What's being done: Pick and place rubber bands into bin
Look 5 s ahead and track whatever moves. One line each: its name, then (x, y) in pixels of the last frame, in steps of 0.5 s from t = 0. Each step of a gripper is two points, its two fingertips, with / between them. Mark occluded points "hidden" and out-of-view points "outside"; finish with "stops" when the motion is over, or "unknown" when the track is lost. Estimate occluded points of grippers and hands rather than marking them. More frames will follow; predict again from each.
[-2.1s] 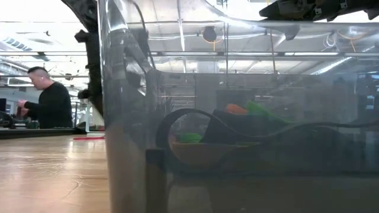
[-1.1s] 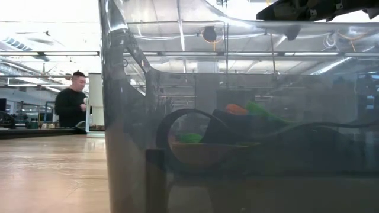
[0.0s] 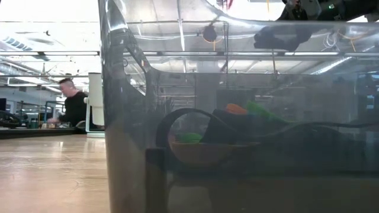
red rubber band: (228, 2) (240, 60) (248, 95) (249, 99) (253, 114) (253, 115) stops
robot's left gripper: outside (243, 36)/(243, 36) (242, 63)/(243, 61) (242, 59)/(243, 57) (223, 17)/outside outside outside outside (125, 8)/outside stops
robot's right gripper: (254, 45)/(254, 51) (254, 45)/(254, 51) (254, 45)/(255, 51) (254, 46)/(255, 52) (254, 46)/(255, 51) (255, 47)/(255, 53) (251, 28)/(254, 32) (297, 96)/(304, 94) (307, 135)/(315, 132) (315, 152)/(325, 149) (308, 147)/(316, 145)

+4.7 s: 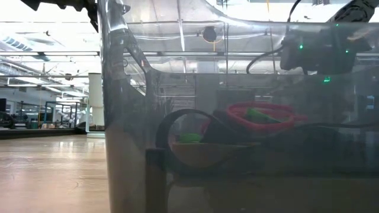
red rubber band: hidden hidden hidden hidden hidden (327, 70) (315, 86) (295, 112) (291, 117) stops
robot's right gripper: (312, 149)/(320, 147) (310, 147)/(317, 146) (300, 139)/(300, 139) outside outside (310, 57)/(310, 57) (320, 46)/(312, 50) outside/(295, 23) outside outside (244, 70)/(245, 72)

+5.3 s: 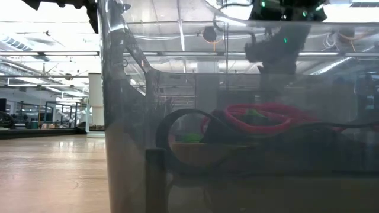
black rubber band: hidden hidden hidden hidden hidden hidden hidden hidden hidden (323, 50) (324, 73)
robot's left gripper: (126, 5)/outside (126, 5)/outside (129, 11)/outside stops
robot's right gripper: (260, 105)/(262, 106) (275, 128)/(280, 129) (260, 121)/(264, 122) (261, 123)/(265, 124) (270, 146)/(272, 144) (272, 148)/(272, 148) (250, 96)/(250, 96) outside outside outside (306, 88)/(306, 88)

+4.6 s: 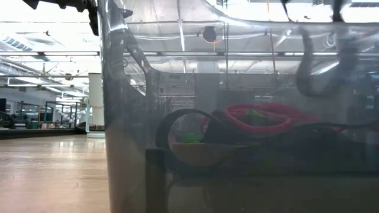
black rubber band: (323, 50) (324, 78) (329, 103) (338, 108) stops
robot's left gripper: (129, 11)/outside (129, 12)/outside (129, 12)/outside (129, 11)/outside (129, 11)/outside (129, 11)/outside (152, 29)/(152, 12) (161, 84)/(164, 79) (155, 120)/(163, 119) (157, 137)/(166, 137) (158, 137)/(165, 137)
robot's right gripper: outside (310, 108)/(309, 108) (329, 109)/(314, 113) (293, 27)/(268, 52) outside outside outside/(259, 2) outside/(260, 5) outside/(260, 4) stops

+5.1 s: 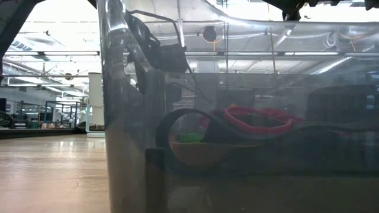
orange rubber band: hidden hidden hidden hidden hidden (244, 54) (244, 80) (217, 107) stops
robot's left gripper: (159, 137)/(164, 137) (165, 129)/(165, 129) (180, 20)/(180, 20) outside outside (242, 58)/(242, 57) (241, 80)/(247, 72) (236, 67)/(256, 31) outside outside outside
robot's right gripper: outside/(260, 2) outside/(260, 5) outside/(259, 2) outside/(260, 12) (270, 25)/(266, 35) (271, 27)/(267, 37) (272, 28)/(267, 39) (272, 28)/(267, 39) (271, 25)/(267, 37) (254, 10)/(253, 20) (230, 72)/(234, 74)

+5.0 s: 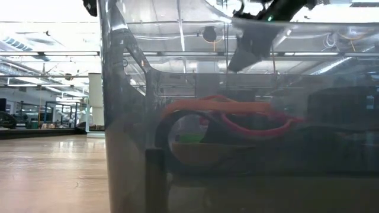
orange rubber band: hidden hidden hidden hidden hidden hidden hidden hidden (324, 77) (352, 90) hidden
robot's left gripper: outside (117, 21)/(110, 5) (117, 25)/(110, 10) (117, 25)/(110, 10) (117, 25)/(110, 10) (117, 25)/(110, 10) (118, 21)/(112, 5) (122, 13)/outside (123, 16)/(118, 2) (123, 18)/(118, 4) (121, 21)/(116, 6)
robot's right gripper: (230, 72)/(234, 74) (220, 105)/(223, 103) (221, 138)/(222, 135) (225, 148)/(226, 146) (226, 143)/(226, 143) (218, 46)/(218, 46) outside (266, 24)/(266, 24) (292, 78)/(292, 78) (314, 113)/(306, 112) (280, 14)/(261, 28)

